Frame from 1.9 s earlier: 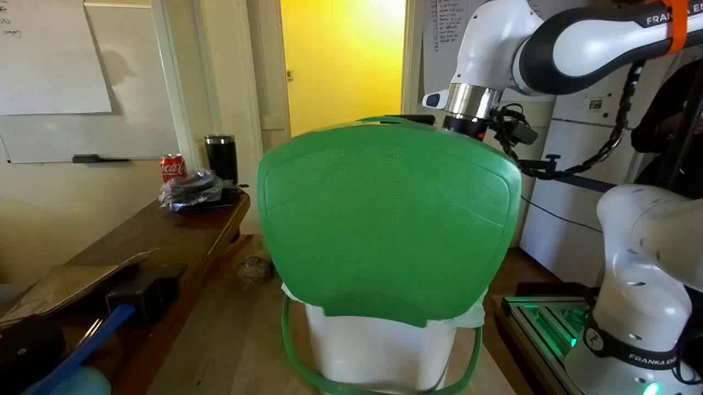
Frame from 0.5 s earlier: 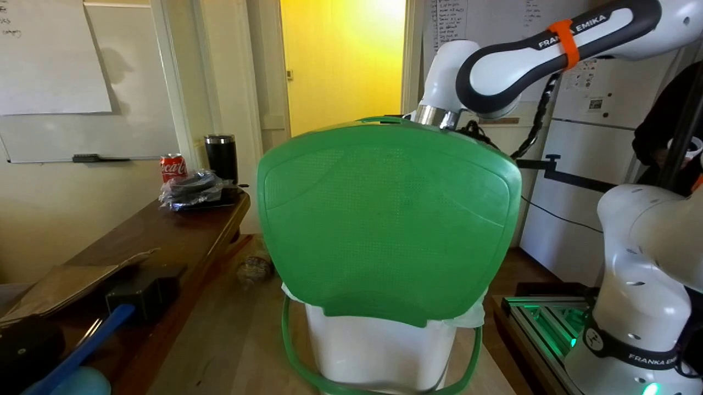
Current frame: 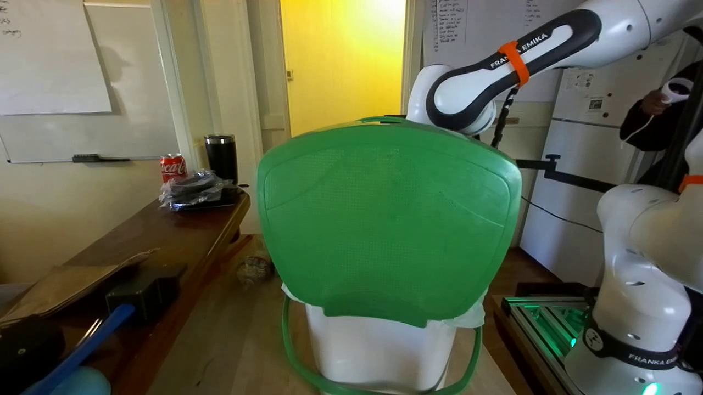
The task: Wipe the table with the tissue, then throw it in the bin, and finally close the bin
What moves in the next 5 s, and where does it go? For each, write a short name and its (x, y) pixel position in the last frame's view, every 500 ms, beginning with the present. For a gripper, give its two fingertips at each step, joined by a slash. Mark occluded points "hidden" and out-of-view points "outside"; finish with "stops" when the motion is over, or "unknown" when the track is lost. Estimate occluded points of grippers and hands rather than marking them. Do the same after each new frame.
gripper: (403, 216)/(392, 223) (404, 220)/(392, 226) (399, 229)/(396, 238) (383, 232)/(384, 244) (381, 231)/(383, 244) (377, 232)/(377, 246) (373, 245)/(368, 261) (373, 255)/(361, 270) (368, 259)/(349, 270) (363, 263)/(339, 272) (358, 271)/(336, 279)

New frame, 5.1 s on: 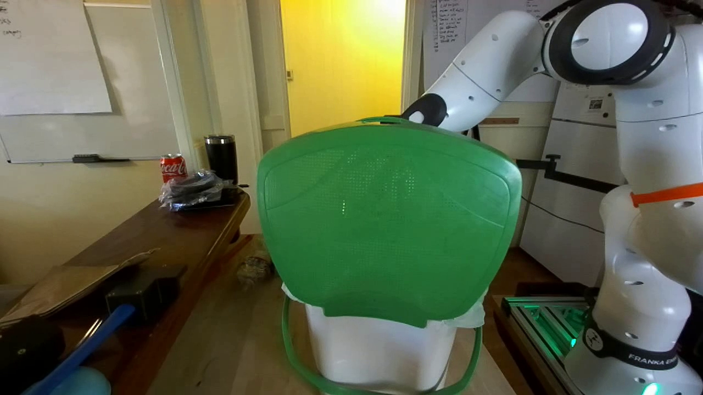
gripper: (355, 273)/(337, 279) (347, 277)/(344, 279) (351, 278)/(350, 278) (363, 272)/(362, 272) (373, 264)/(372, 265) (362, 282)/(361, 283) (373, 269)/(373, 269) (381, 261)/(380, 262) (363, 282)/(363, 282) (370, 272)/(370, 273) (378, 264)/(378, 264)

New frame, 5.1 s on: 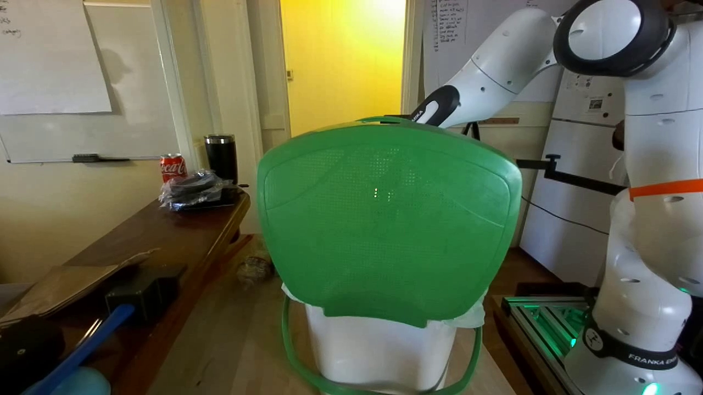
gripper: (377, 262)/(377, 263) (368, 236)/(367, 236) (360, 214)/(360, 214) (350, 185)/(350, 186) (326, 163)/(326, 163) (323, 166)/(324, 166) (331, 191)/(333, 191) (339, 234)/(341, 234) (353, 262)/(355, 262) (352, 254)/(366, 257) (341, 220)/(372, 224)

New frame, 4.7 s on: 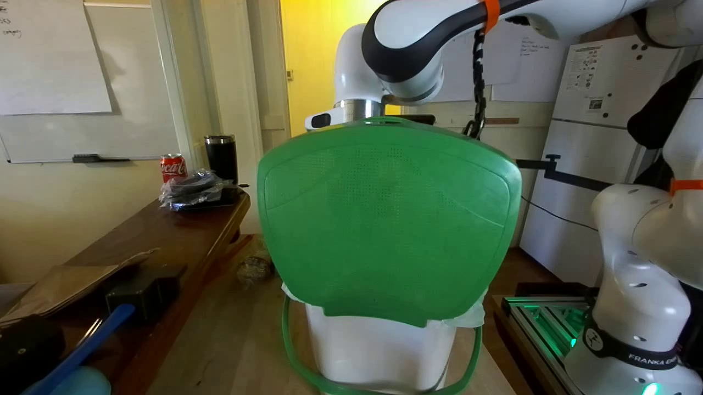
gripper: (347, 242)/(367, 245) (339, 214)/(371, 218) (331, 181)/(352, 181) (323, 139)/(336, 130) (305, 138)/(317, 122) (298, 136)/(308, 119) (298, 134)/(305, 113) (310, 142)/(319, 116) (310, 141)/(317, 109) (322, 159)/(330, 135) (327, 157)/(336, 149)

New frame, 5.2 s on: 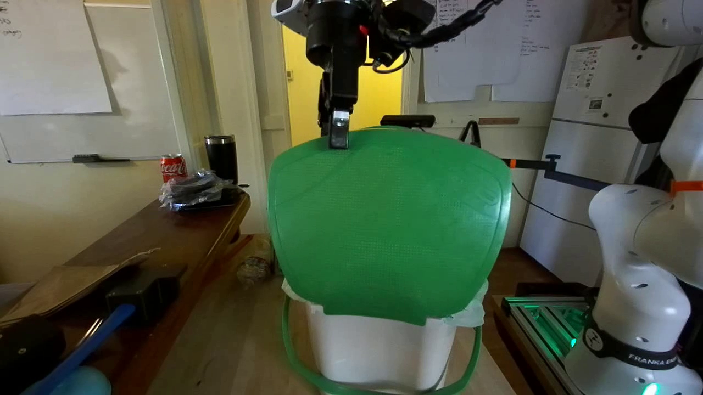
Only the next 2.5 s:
green bin lid: (387, 222) (382, 281) stops
gripper: (328, 155)/(338, 151) (332, 151)/(342, 156) (329, 142)/(337, 144) (325, 150)/(334, 150) (342, 162)/(353, 162) (350, 167)/(363, 169)

